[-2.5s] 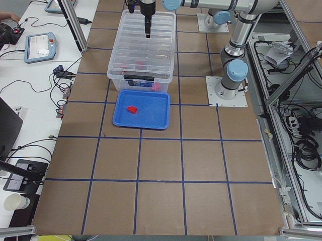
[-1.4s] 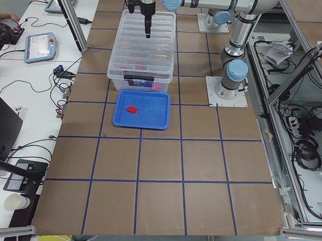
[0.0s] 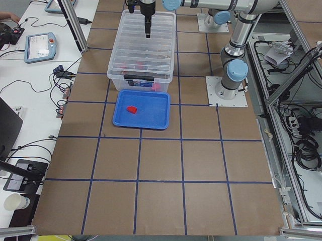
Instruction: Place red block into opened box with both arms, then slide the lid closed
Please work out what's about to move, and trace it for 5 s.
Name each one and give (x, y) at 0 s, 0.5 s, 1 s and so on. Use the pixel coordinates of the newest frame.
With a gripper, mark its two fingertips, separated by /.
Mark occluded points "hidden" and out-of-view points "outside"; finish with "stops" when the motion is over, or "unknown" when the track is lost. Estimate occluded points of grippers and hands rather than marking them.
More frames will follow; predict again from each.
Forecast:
red block: (132, 109) (132, 109) (132, 109) (132, 109) (132, 109) (132, 109) (132, 109) (131, 108) (129, 106) (127, 103) (127, 97)
clear plastic box lid: (144, 43) (145, 39) (146, 34) (147, 27) (147, 22) stops
black robot gripper: (148, 38)/(148, 34) (148, 38)/(148, 34) (142, 53)/(143, 49) (136, 70)/(137, 65) (130, 88)/(131, 83) (123, 105)/(125, 100) (124, 114)/(126, 109) (126, 116)/(128, 110) (124, 111)/(127, 106) (123, 107)/(125, 102) (124, 99)/(125, 95)

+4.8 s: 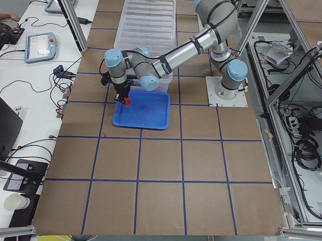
red block: (126, 101) (130, 88) (135, 75) (138, 66) hidden hidden hidden hidden hidden hidden hidden
clear plastic box lid: (147, 22) (147, 22) (147, 22) (147, 22) (147, 22) (147, 22) (147, 22) (147, 22) (147, 22) (146, 30) (145, 38)
black robot gripper: (122, 103)/(124, 99) (127, 91)/(128, 87) (131, 78)/(132, 75) (135, 70)/(136, 66) (137, 73)/(138, 70) (139, 77)/(140, 73) (139, 73)/(140, 69) (136, 60)/(137, 56) (133, 48)/(134, 43) (137, 44)/(138, 40) (140, 40)/(141, 36)

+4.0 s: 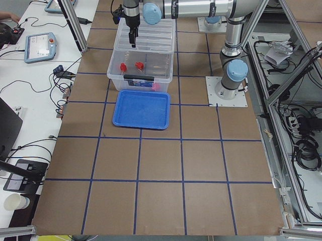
clear plastic box lid: (147, 22) (146, 30) (145, 38) (144, 44) stops
black robot gripper: (133, 48)/(134, 43) (137, 44)/(138, 40) (140, 40)/(141, 36) (142, 38)/(144, 34) stops

